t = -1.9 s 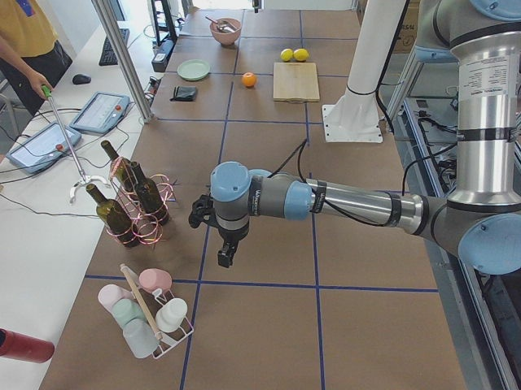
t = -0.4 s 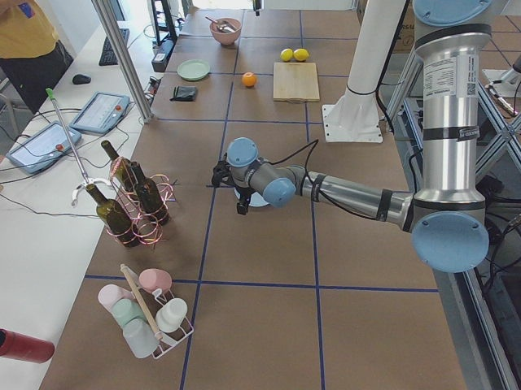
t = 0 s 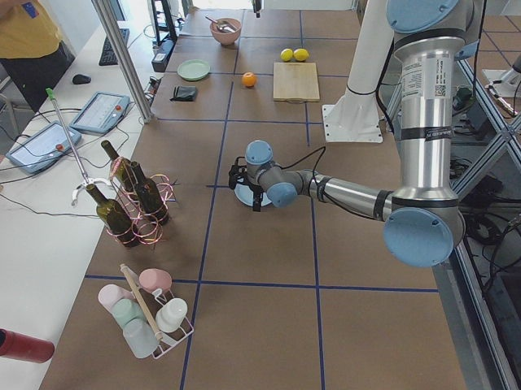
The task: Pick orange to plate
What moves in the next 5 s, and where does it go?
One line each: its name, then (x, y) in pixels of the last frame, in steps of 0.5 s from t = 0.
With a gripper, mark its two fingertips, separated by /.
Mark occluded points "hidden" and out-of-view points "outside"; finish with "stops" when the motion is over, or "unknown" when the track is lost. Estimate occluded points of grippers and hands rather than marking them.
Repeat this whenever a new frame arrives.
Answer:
light blue plate: (256, 192) (256, 192) (256, 188) (256, 178) (256, 165) (255, 138) (255, 119) stops
robot's left gripper: (258, 209)/(261, 189) (258, 219)/(259, 202) (256, 217)/(258, 203) (256, 207)/(256, 204) (257, 177)/(257, 176) (257, 140)/(257, 139) (259, 132)/(259, 131) (257, 131)/(256, 126) (257, 133)/(254, 116) stops
robot's right gripper: (257, 16)/(255, 11) (258, 16)/(255, 11) (258, 15)/(255, 11) (258, 15)/(255, 11) (258, 15)/(255, 10) (258, 15)/(255, 10) (258, 16)/(255, 12) (260, 21)/(256, 17) (261, 53)/(258, 47) (253, 74)/(252, 67) (248, 80)/(248, 72)

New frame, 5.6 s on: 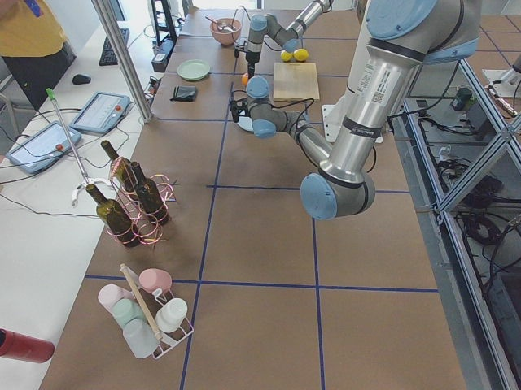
orange: (249, 80) (249, 79) (251, 86) (254, 98) hidden hidden hidden hidden hidden (256, 115) (256, 115)
robot's left gripper: (257, 133)/(254, 115) (260, 133)/(257, 115) (263, 135)/(259, 116) (264, 138)/(261, 118) (264, 138)/(261, 119) (264, 139)/(260, 119) (264, 139)/(261, 119) (262, 148)/(261, 128) (254, 185)/(261, 164) (245, 223)/(258, 202) (235, 257)/(251, 232)
robot's right gripper: (248, 83)/(248, 74) (249, 84)/(248, 76) (247, 84)/(247, 77) (255, 104)/(257, 98) (253, 115)/(255, 107) (255, 119)/(257, 112) (255, 119)/(257, 110) (249, 96)/(252, 89) (242, 51)/(246, 48) (245, 21)/(245, 15) (255, 3)/outside

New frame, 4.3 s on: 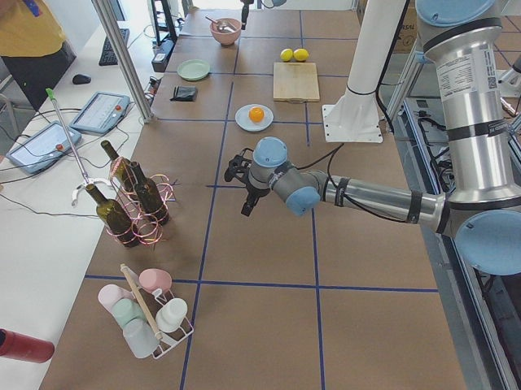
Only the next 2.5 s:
robot's left gripper: (247, 211)/(259, 191) (238, 250)/(253, 228) (242, 263)/(253, 236) (249, 267)/(258, 239) (251, 269)/(259, 241) (245, 262)/(254, 233)
robot's right gripper: (242, 28)/(243, 23) (252, 7)/outside (261, 1)/outside (265, 3)/outside stops

